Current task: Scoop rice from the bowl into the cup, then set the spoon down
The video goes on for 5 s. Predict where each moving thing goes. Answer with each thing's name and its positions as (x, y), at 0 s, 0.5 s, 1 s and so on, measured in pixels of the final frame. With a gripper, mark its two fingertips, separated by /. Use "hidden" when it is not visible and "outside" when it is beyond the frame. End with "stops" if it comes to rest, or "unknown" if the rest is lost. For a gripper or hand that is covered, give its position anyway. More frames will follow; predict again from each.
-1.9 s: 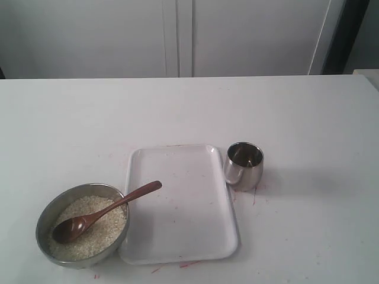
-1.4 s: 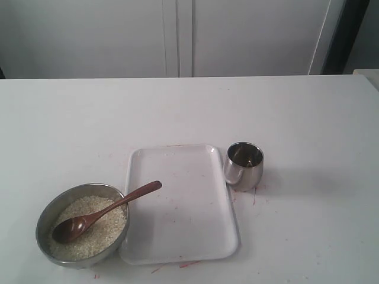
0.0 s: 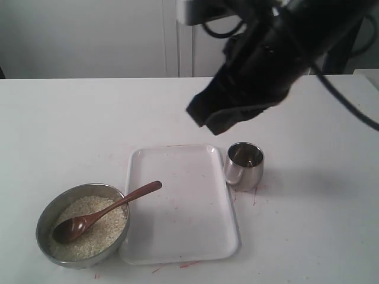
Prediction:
brown wooden spoon: (104, 213) (104, 213) (104, 213) (104, 213) (104, 213) (104, 213) (104, 213) (104, 213) (100, 203) (76, 169) hidden
robot's right gripper: (208, 129)/(208, 129) (140, 169)/(140, 169) (131, 186)/(130, 174) (145, 205)/(137, 173) (143, 191)/(132, 160) (150, 211)/(138, 182) (149, 215)/(140, 190) (148, 215)/(142, 195) (145, 209)/(143, 200) (135, 184)/(138, 173) (150, 188)/(151, 174)

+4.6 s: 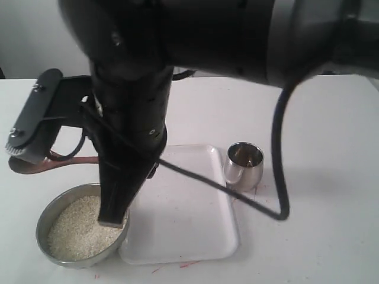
brown wooden spoon: (70, 162) hidden (113, 199) (131, 187) (130, 188) (123, 205) (115, 221) (108, 238) (104, 225) (111, 191) (179, 146)
robot's right gripper: (131, 178)/(134, 165) (166, 186)/(166, 172) (157, 187)/(153, 176) (168, 172)/(164, 162) (166, 176)/(163, 166) (171, 186)/(168, 176) (168, 204)/(166, 193) (157, 235)/(158, 222) (141, 252)/(146, 241) (150, 221)/(154, 209) (236, 155)/(240, 145)

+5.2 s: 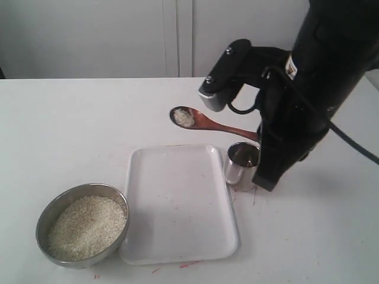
brown wooden spoon: (220, 127) (249, 141) (278, 156) (285, 149) (289, 153) (290, 146) (291, 141) (293, 140) (291, 140) (289, 135) (291, 129)
robot's right gripper: (270, 164)/(275, 155) (327, 197)/(334, 189) (314, 190)/(320, 182) (325, 179)/(330, 170) (332, 177)/(336, 167) (332, 165)/(335, 154) (340, 155)/(342, 144) (344, 153)/(346, 142) (342, 153)/(344, 143) (339, 141)/(339, 130) (340, 123)/(339, 112)

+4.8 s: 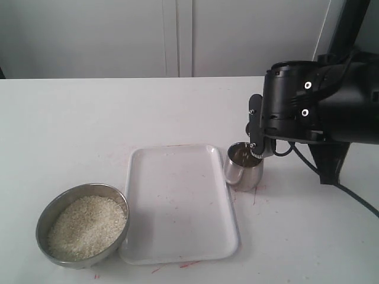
brown wooden spoon: (290, 130) (291, 128) (285, 127) (285, 130) (277, 138) (239, 154) (196, 129) (165, 147) (167, 175) (168, 188) (173, 187)
robot's right gripper: (340, 132)/(340, 121) (341, 121)/(339, 110) (332, 117)/(330, 106) (325, 164)/(330, 153) (320, 173)/(329, 164) (264, 204)/(274, 196) (196, 166)/(209, 165) (168, 201)/(179, 200) (165, 211)/(176, 210) (165, 223)/(175, 223) (177, 226)/(188, 226)

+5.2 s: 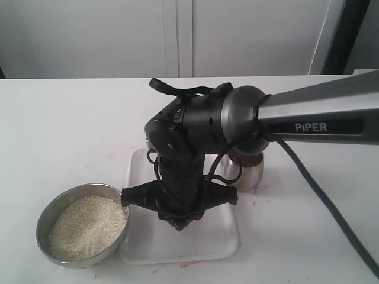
brown wooden spoon: (175, 186) (173, 192) (174, 201) stops
robot's right gripper: (173, 223)/(183, 222) (170, 228)/(180, 227) (164, 224)/(181, 224) (174, 212)/(190, 208) (207, 226)/(207, 226) (241, 265)/(241, 265) outside (304, 282)/(304, 282) (245, 183)/(245, 183) (279, 150)/(279, 150) (357, 137)/(357, 137)

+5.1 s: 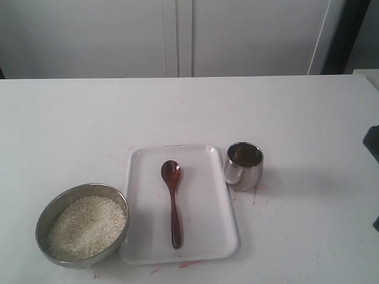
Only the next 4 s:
robot's right gripper: (375, 135)/(375, 135) outside outside outside outside outside stops

